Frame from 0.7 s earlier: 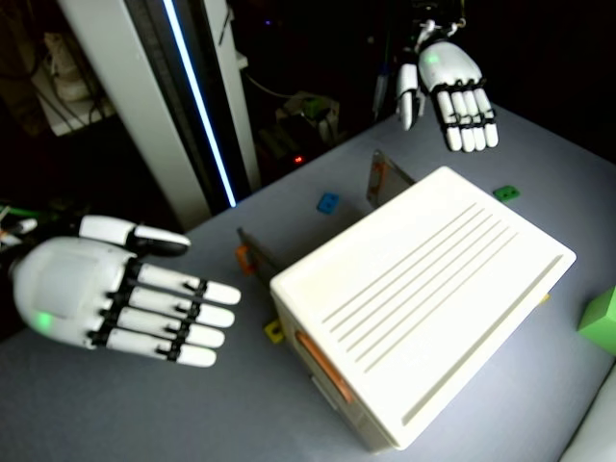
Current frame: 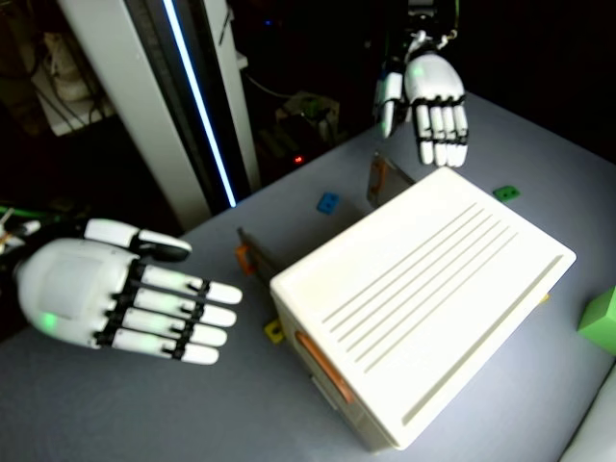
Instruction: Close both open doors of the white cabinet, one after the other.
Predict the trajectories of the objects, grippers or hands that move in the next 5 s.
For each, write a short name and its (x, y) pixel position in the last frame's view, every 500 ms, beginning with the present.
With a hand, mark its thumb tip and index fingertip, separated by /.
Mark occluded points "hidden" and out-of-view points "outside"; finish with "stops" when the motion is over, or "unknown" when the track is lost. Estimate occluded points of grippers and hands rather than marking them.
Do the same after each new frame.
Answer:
translucent cabinet door with orange handle: (394, 191) (390, 194) (387, 197) (383, 201) (381, 209) (382, 219) hidden hidden hidden hidden hidden
translucent cabinet door with orange handle: (264, 269) (264, 269) (264, 269) (264, 269) (264, 269) (264, 269) (264, 269) (264, 269) (264, 269) (273, 265) (284, 260)
left robot hand: (190, 249)/(241, 295) (190, 250)/(241, 295) (191, 250)/(241, 295) (192, 251)/(242, 295) (192, 252)/(242, 296) (192, 252)/(242, 297) (191, 249)/(242, 295) (192, 236)/(245, 280) (199, 222)/(256, 260) (207, 213)/(267, 245) (217, 205)/(277, 233)
right robot hand: (386, 136)/(427, 163) (376, 139)/(413, 169) (365, 143)/(398, 175) (356, 147)/(384, 179) (346, 151)/(371, 184) (337, 155)/(358, 192) (332, 154)/(351, 192) (345, 150)/(370, 187) (372, 144)/(410, 176) (383, 139)/(427, 166) (387, 136)/(436, 160)

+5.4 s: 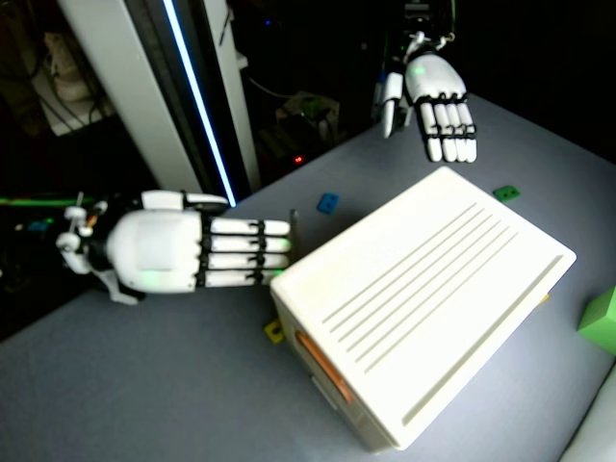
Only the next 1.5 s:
left robot hand: (228, 202)/(289, 228) (247, 198)/(311, 220) (234, 197)/(298, 224) (196, 229)/(249, 277)
right robot hand: (387, 137)/(435, 161) (388, 136)/(437, 160) (387, 133)/(437, 157) (392, 131)/(449, 152)

